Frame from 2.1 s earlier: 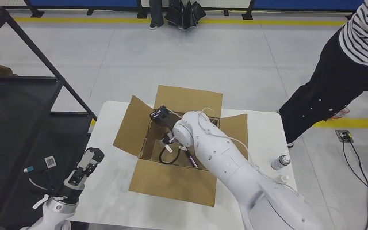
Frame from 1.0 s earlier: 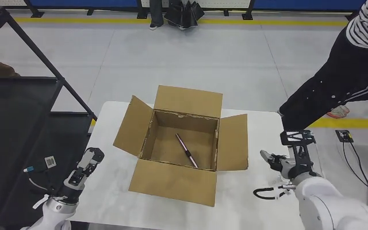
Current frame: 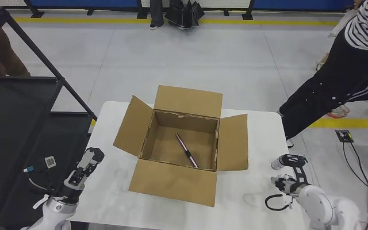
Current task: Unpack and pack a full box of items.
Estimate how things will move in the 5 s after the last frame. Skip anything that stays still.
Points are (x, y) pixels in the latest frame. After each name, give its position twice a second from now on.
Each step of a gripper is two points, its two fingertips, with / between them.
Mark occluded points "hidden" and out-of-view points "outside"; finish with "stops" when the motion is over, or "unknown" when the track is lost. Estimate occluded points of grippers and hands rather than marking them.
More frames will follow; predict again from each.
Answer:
small white bottle: (279, 181) (277, 166) (222, 133) hidden hidden hidden (190, 138) stops
small spray can: (280, 163) (280, 163) (280, 163) (280, 163) (280, 163) (280, 163) hidden (280, 163) (280, 163) (281, 161) (275, 152)
robot's right gripper: (269, 178)/(286, 180) (278, 164)/(286, 164) (223, 135)/(231, 130) (187, 137)/(193, 132) (184, 141)/(193, 134) (180, 141)/(195, 129) (179, 142)/(208, 122) (265, 139)/(309, 138) (269, 157)/(302, 161) (269, 158)/(296, 162) (278, 144)/(289, 146)

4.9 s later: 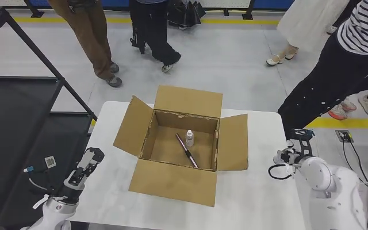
small spray can: (282, 158) (244, 130) (200, 144) (198, 148) (198, 148) (198, 148) (198, 148) (198, 148) (198, 148) (198, 148) hidden
robot's left gripper: (97, 149)/(90, 152) (97, 149)/(90, 152) (97, 149)/(90, 152) (97, 149)/(90, 152) (97, 149)/(90, 152) (93, 148)/(92, 150) (106, 138)/(114, 139) (125, 142)/(135, 148) (144, 148)/(157, 156) (151, 147)/(166, 154) (153, 148)/(168, 152)
robot's right gripper: (279, 151)/(289, 153) (238, 129)/(251, 124) (192, 143)/(200, 136) (192, 147)/(200, 141) (188, 150)/(203, 139) (183, 142)/(213, 125) (187, 138)/(220, 123) (240, 126)/(260, 129) (230, 135)/(239, 137) (200, 131)/(210, 130) (187, 136)/(203, 133)

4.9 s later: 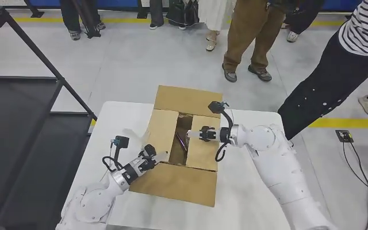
robot's left gripper: (152, 148)/(167, 153) (154, 148)/(171, 152) (143, 141)/(155, 144) (113, 171)/(121, 176) (134, 192)/(135, 203) (136, 189)/(126, 200) (138, 173)/(125, 179) (141, 155)/(136, 154) (145, 145)/(152, 144) (151, 142)/(162, 140) (152, 142)/(165, 140)
robot's right gripper: (187, 134)/(203, 132) (185, 138)/(203, 134) (189, 126)/(205, 123) (195, 118)/(212, 118) (213, 90)/(229, 101) (210, 92)/(224, 104) (212, 94)/(217, 106) (212, 98)/(216, 104) (207, 104)/(212, 114) (204, 109)/(210, 124) (205, 120)/(209, 134)

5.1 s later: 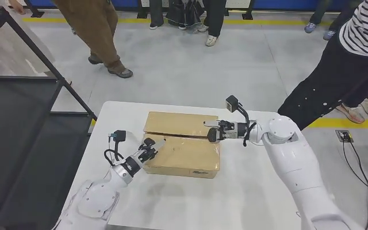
clear tape strip: (133, 138) (133, 138) (133, 138) (133, 138) (133, 138) (133, 138) (132, 137) (131, 139) (132, 139) (131, 137) (124, 133)
robot's left gripper: (152, 142)/(165, 140) (124, 133)/(127, 128) (99, 139)/(102, 134) (119, 154)/(126, 140) (136, 150)/(140, 133) (141, 147)/(135, 125) (133, 138)/(123, 118) (117, 146)/(110, 128) (135, 150)/(132, 131) (141, 141)/(131, 120) (130, 134)/(114, 117)

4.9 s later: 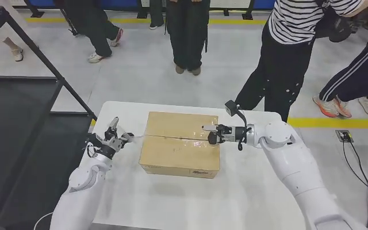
clear tape strip: (127, 134) (114, 128) (119, 120) (125, 133) (125, 133) (123, 131) (117, 127) (110, 121) (112, 114) (125, 109) (141, 109)
robot's left gripper: (131, 135)/(115, 117) (121, 133)/(106, 118) (123, 127)/(110, 113) (131, 136)/(124, 121) (128, 138)/(121, 121) (126, 132)/(123, 126) (121, 126)/(121, 126) (102, 116)/(102, 116) (108, 112)/(108, 112) (138, 105)/(137, 104) (150, 104)/(150, 104)
robot's right gripper: (203, 126)/(210, 138) (203, 125)/(209, 138) (202, 126)/(209, 138) (204, 125)/(210, 137) (203, 125)/(209, 137) (202, 124)/(209, 137) (201, 125)/(208, 137) (199, 124)/(206, 136) (198, 123)/(203, 135) (193, 124)/(193, 135) (185, 130)/(181, 137)

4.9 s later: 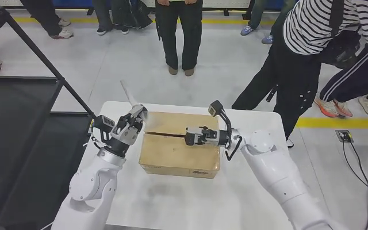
clear tape strip: (137, 108) (156, 111) (164, 112) (163, 112) (163, 112) (164, 112) (162, 112) (167, 115) (179, 120) (183, 123) (185, 118)
robot's left gripper: (143, 105)/(143, 105) (164, 105)/(163, 104) (166, 108)/(165, 108) (164, 107)/(164, 107) (163, 107)/(162, 107) (162, 108)/(162, 108) (161, 108)/(161, 108) (162, 118)/(143, 103) (149, 126)/(122, 108) (143, 130)/(111, 110) (167, 138)/(148, 116)
robot's right gripper: (188, 128)/(186, 137) (189, 133)/(178, 132) (188, 133)/(176, 129) (187, 132)/(179, 129) (191, 130)/(184, 128) (192, 127)/(188, 126) (194, 123)/(194, 123) (192, 117)/(192, 117) (191, 122)/(191, 122) (188, 125)/(188, 125) (193, 118)/(193, 118)

